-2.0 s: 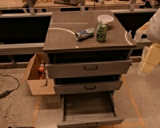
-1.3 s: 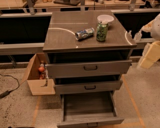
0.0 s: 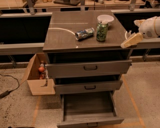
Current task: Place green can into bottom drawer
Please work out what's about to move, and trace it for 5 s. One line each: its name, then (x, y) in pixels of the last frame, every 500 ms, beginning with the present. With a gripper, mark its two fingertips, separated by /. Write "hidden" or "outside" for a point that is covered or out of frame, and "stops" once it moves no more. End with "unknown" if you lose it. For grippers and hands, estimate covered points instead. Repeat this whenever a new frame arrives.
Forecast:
green can: (102, 31) (102, 31) (102, 31) (102, 31) (102, 31) (102, 31) (102, 31) (101, 32) (107, 29) (113, 25) (112, 24)
robot gripper: (122, 46)/(134, 22) (119, 44)/(133, 22) (114, 40)/(131, 22) (108, 36)/(125, 21) (103, 35)/(120, 20) (99, 35)/(113, 20) (95, 35)/(106, 21) (95, 32)/(101, 24) (101, 28)/(107, 21) (107, 25)/(114, 18) (106, 23)/(113, 15)

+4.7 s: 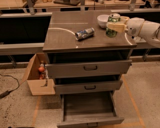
green can: (113, 25) (112, 22) (108, 35) (102, 54) (95, 72) (94, 73) (92, 80) (88, 84) (87, 88) (85, 92) (85, 96)
robot gripper: (107, 25)/(114, 18) (106, 22)/(113, 14) (102, 34)/(109, 26) (96, 54)/(103, 45) (89, 72)/(95, 62) (88, 74)/(94, 64) (86, 80)/(92, 70) (82, 85)/(88, 75) (81, 89)/(87, 80) (80, 93)/(86, 84) (79, 96)/(86, 88)

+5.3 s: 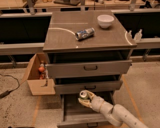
green can: (84, 98) (85, 102) (86, 106) (87, 106) (88, 104) (87, 103) (87, 103) (87, 102) (86, 102) (87, 103) (88, 103)
robot gripper: (79, 99)/(85, 91) (79, 104)/(86, 96) (80, 107)/(87, 100) (82, 107)/(89, 101) (83, 105)/(90, 99) (83, 104)/(89, 98) (83, 104)/(89, 98) (83, 104)/(89, 98) (83, 104)/(88, 98) (83, 104)/(89, 98) (84, 104)/(89, 99)

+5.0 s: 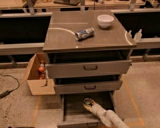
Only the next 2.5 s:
green can: (88, 103) (88, 105) (90, 107) stops
robot gripper: (84, 104)/(89, 99) (83, 107)/(91, 99) (82, 113)/(96, 99) (87, 113)/(103, 101) (93, 111)/(105, 102) (96, 109)/(106, 103)

